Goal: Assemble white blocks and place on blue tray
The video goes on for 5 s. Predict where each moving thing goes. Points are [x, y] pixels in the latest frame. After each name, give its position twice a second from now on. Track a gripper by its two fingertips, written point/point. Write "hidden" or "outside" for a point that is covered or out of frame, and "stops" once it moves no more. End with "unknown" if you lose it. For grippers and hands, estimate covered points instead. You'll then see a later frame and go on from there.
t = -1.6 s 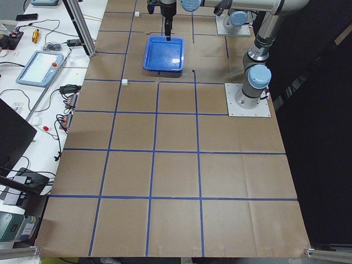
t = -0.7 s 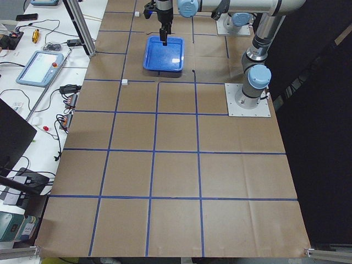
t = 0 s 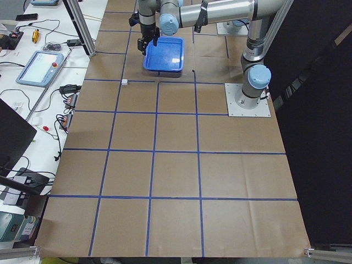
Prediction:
small white block: [125, 82] [125, 82] [125, 82] [125, 82] [125, 82] [124, 81] [123, 79] [123, 76] [138, 65] [153, 53] [160, 54]
robot's left gripper: [145, 55]/[155, 47] [134, 64]/[147, 59] [123, 68]/[138, 68] [119, 73]/[133, 76] [118, 78]/[131, 80] [119, 83]/[131, 84] [119, 83]/[128, 84] [121, 78]/[127, 78] [133, 61]/[138, 62] [152, 54]/[157, 55] [162, 55]/[167, 55]
robot's right gripper: outside outside outside outside outside outside [143, 6]/[132, 4] [143, 13]/[133, 12] [144, 15]/[134, 14] [143, 16]/[136, 15] [141, 15]/[137, 15]

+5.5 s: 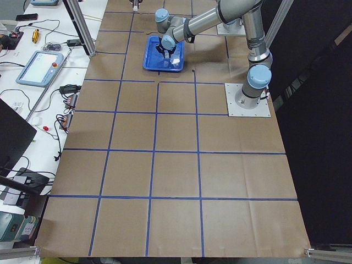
small white block: [135, 8] [140, 4] [145, 8] [150, 16] [155, 25] [161, 36] [165, 43] [166, 46] [167, 48] stops
robot's left gripper: [166, 57]/[170, 58] [163, 56]/[171, 56] [160, 51]/[173, 50] [160, 39]/[174, 35] [163, 32]/[174, 24] [166, 32]/[172, 22] stops
robot's right gripper: [139, 10]/[135, 10] [142, 4]/[138, 4] [151, 6]/[146, 6] [156, 14]/[151, 14] [160, 26]/[155, 26] [164, 39]/[159, 38] [169, 45]/[164, 44] [169, 48]/[165, 47] [170, 50]/[165, 50] stops

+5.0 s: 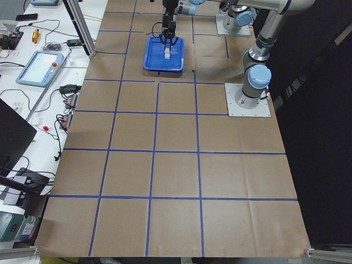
robot's right gripper: [170, 52]/[166, 52] [171, 53]/[167, 52] [170, 53]/[166, 52] [171, 53]/[166, 52] [171, 54]/[166, 53] [171, 54]/[167, 54] [172, 54]/[166, 53] [175, 53]/[163, 51] [173, 52]/[161, 50] [168, 47]/[157, 45] [164, 37]/[153, 33]

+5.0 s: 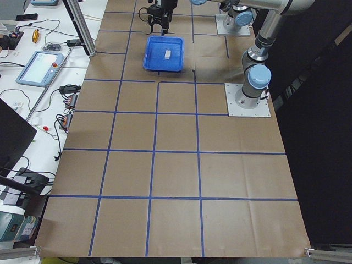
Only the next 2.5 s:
robot's right gripper: [164, 37]/[153, 33] [161, 25]/[154, 20] [162, 12]/[161, 6] outside outside outside

